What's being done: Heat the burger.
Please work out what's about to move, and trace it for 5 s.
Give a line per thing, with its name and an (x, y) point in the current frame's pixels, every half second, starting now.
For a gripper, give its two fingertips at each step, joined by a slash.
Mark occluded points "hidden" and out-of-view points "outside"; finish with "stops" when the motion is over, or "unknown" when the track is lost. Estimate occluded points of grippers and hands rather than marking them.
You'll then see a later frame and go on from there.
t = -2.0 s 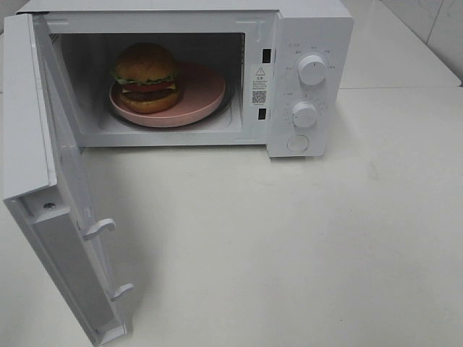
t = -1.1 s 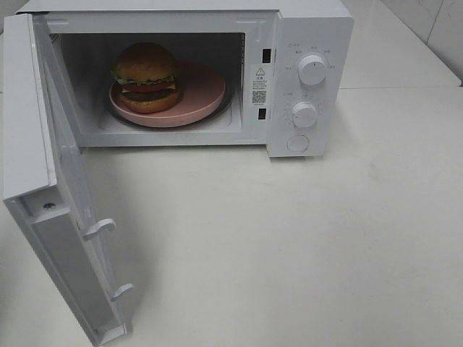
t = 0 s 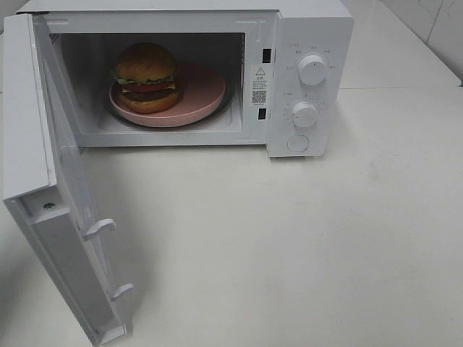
white microwave door: (56, 171) (56, 171) (73, 166) (112, 149) (142, 118) (154, 102) (155, 97) (155, 92) stops
left gripper: outside (2, 136)/(1, 123) (32, 139)/(27, 129) (71, 123)/(66, 115) (124, 105)/(118, 98) (163, 92)/(156, 86) (193, 82)/(185, 77) (223, 73)/(214, 68) (229, 70)/(221, 65) (239, 90)/(230, 82) (248, 160)/(230, 151)

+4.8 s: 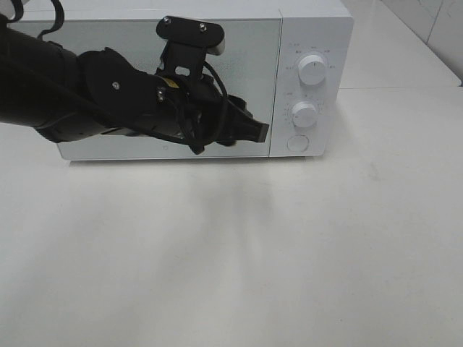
left gripper: (250, 116)/(240, 103) (224, 209)/(190, 200) (140, 227)/(67, 206) outside outside outside outside outside outside outside outside

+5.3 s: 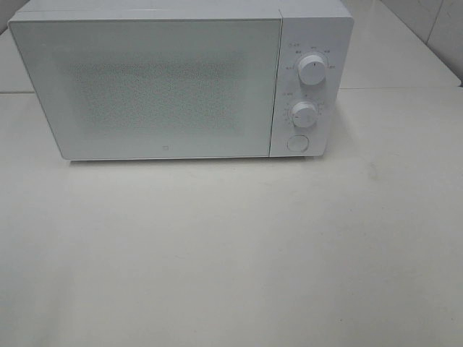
right gripper: outside outside outside outside (438, 86)/(462, 86) (390, 90)/(457, 86) (342, 111)/(414, 114) (327, 123)/(400, 125) (313, 133)/(387, 135) (303, 134)/(373, 135) (297, 111)/(358, 112)

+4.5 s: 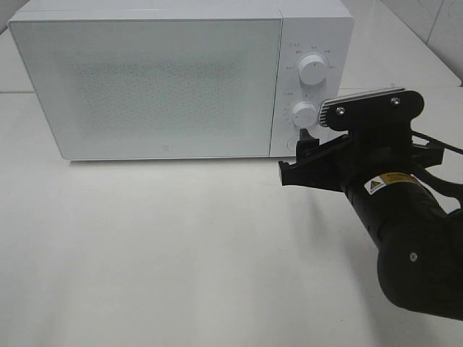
right gripper: (304, 135)/(374, 137) (297, 111)/(359, 112) (288, 111)/(347, 112) (279, 111)/(334, 112) (281, 111)/(332, 112) (285, 112)/(326, 113) (291, 114)/(318, 114) (293, 109)/(316, 119) (296, 105)/(313, 123) (300, 103)/(309, 125) (303, 102)/(306, 127)

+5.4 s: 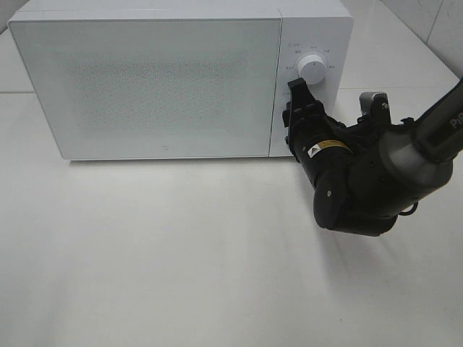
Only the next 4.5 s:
right gripper: (302, 102)/(307, 127) (301, 94)/(307, 135) (307, 90)/(315, 142) (307, 103)/(340, 142) (344, 135)/(381, 167) (381, 166)/(422, 192) (417, 197)/(462, 217) outside outside outside

